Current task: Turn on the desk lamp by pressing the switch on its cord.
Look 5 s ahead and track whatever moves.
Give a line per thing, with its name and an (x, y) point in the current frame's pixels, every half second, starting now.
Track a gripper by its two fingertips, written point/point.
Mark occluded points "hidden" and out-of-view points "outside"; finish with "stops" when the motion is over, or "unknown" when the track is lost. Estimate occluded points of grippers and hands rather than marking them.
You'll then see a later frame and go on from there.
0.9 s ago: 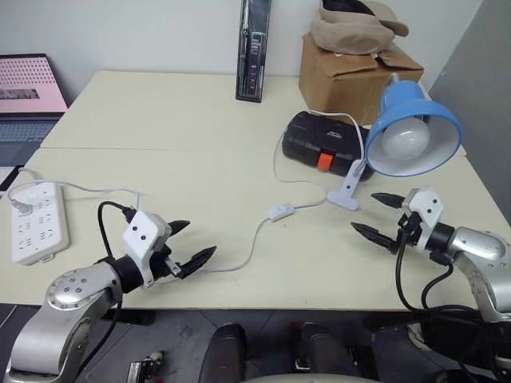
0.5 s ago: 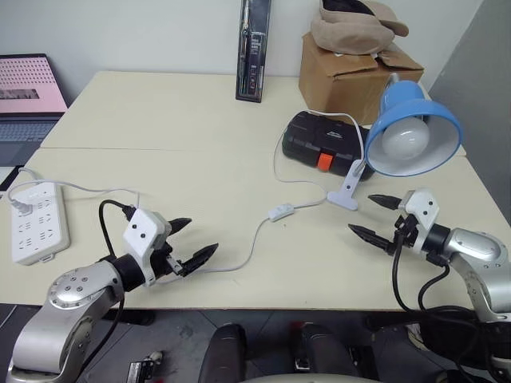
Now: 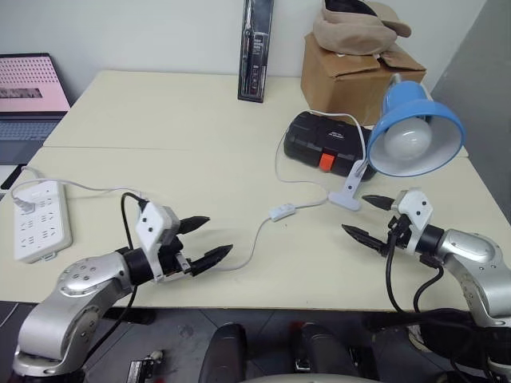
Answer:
white inline cord switch: (283, 212) (283, 212) (285, 213) (286, 215) (291, 208) (296, 200) (297, 197) stops
left gripper: (210, 218)/(233, 245) (252, 197)/(271, 221) (265, 204)/(278, 222) (278, 211)/(286, 223) (283, 205)/(290, 217) (288, 199)/(294, 210) (288, 195)/(296, 206) stops
right gripper: (362, 197)/(341, 224) (353, 213)/(329, 239) (354, 215)/(328, 241) (354, 217)/(327, 243) (326, 214)/(311, 222) (293, 211)/(290, 202) (295, 202)/(292, 193) (295, 200)/(291, 188) (296, 201)/(292, 193) (296, 200)/(292, 195) (294, 199)/(290, 191)

